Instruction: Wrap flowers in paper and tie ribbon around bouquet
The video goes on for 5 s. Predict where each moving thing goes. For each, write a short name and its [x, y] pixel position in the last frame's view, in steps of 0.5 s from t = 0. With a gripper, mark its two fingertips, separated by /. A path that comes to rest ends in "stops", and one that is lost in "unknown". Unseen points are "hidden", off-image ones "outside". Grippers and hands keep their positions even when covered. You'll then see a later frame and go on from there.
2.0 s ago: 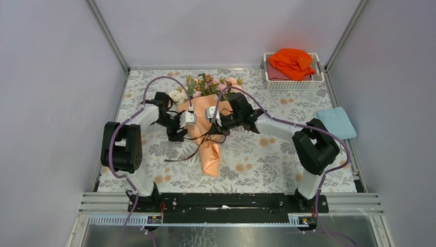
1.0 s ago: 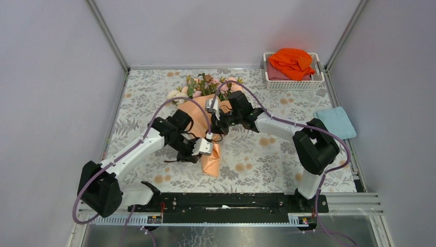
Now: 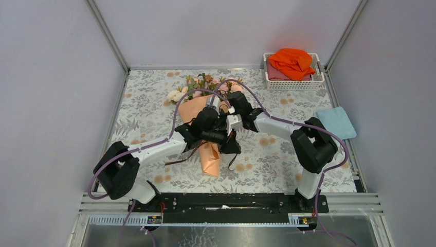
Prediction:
robot's left gripper: [241, 150]/[242, 152] [225, 144]/[226, 159] [194, 128]/[200, 135] [205, 129]/[209, 135] [209, 130]/[209, 130] stops
robot's right gripper: [208, 133]/[208, 133] [207, 131]/[207, 131] [204, 126]/[204, 126] [204, 126]/[204, 126] [203, 126]/[203, 126] [207, 128]/[210, 124] [226, 151]/[230, 148] [223, 151]/[223, 151] [225, 140]/[225, 140] [217, 138]/[217, 138] [214, 137]/[214, 137]

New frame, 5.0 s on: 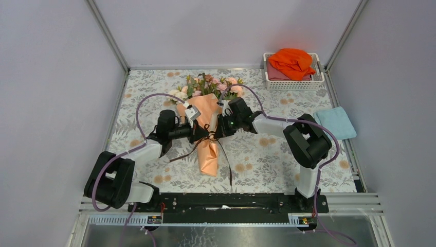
robot's right gripper: [214, 137]/[214, 137] [210, 135]/[214, 135] [217, 135]/[221, 132] [214, 133]/[215, 130] [216, 138]/[216, 138] [215, 141]/[216, 141] [222, 121]/[224, 119] [216, 131]/[216, 131] [215, 134]/[215, 133] [214, 132]/[214, 131] [209, 140]/[209, 139]

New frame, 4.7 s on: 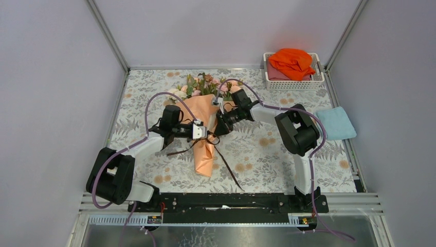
flower bouquet in peach paper: [205, 117] [205, 117] [205, 116] [206, 113] [206, 112] [206, 113] [206, 113] [206, 113] [206, 112] [203, 109] [203, 107]
dark brown ribbon: [208, 148] [208, 148] [207, 147] [207, 145] [208, 143] [208, 144] [208, 143] [208, 141] [206, 138] [201, 134] [201, 132]
robot's left gripper: [210, 133]/[210, 133] [209, 134]/[209, 134] [209, 135]/[209, 135] [207, 134]/[207, 134] [208, 136]/[208, 136] [209, 136]/[209, 136] [210, 133]/[210, 133] [209, 135]/[209, 135] [201, 130]/[201, 130] [196, 124]/[196, 124] [194, 120]/[194, 120]
robot's right gripper: [213, 136]/[213, 136] [208, 143]/[209, 141] [208, 142]/[208, 142] [211, 135]/[211, 135] [213, 135]/[214, 135] [214, 134]/[214, 134] [215, 130]/[215, 130] [217, 124]/[217, 124] [227, 133]/[227, 133] [230, 137]/[230, 137] [230, 140]/[230, 140]

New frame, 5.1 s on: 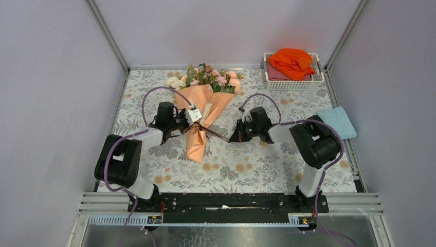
robot's right gripper: [230, 141]/[230, 141] [230, 141]/[230, 141] [218, 136]/[221, 134] [208, 142]/[211, 140] [207, 138]/[207, 138] [216, 152]/[216, 152] [220, 161]/[221, 160] [221, 135]/[226, 122] [215, 133]/[217, 121] [213, 137]/[213, 137] [213, 147]/[213, 147]

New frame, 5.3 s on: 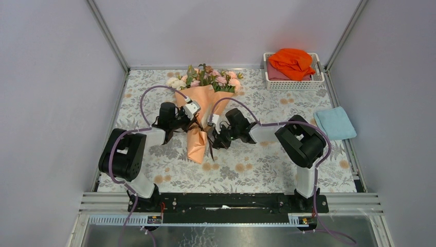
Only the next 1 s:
robot's left gripper: [195, 118]/[195, 118] [188, 112]/[194, 120] [155, 112]/[172, 116]
robot's right gripper: [213, 148]/[213, 148] [216, 155]/[219, 149] [249, 120]/[264, 114]

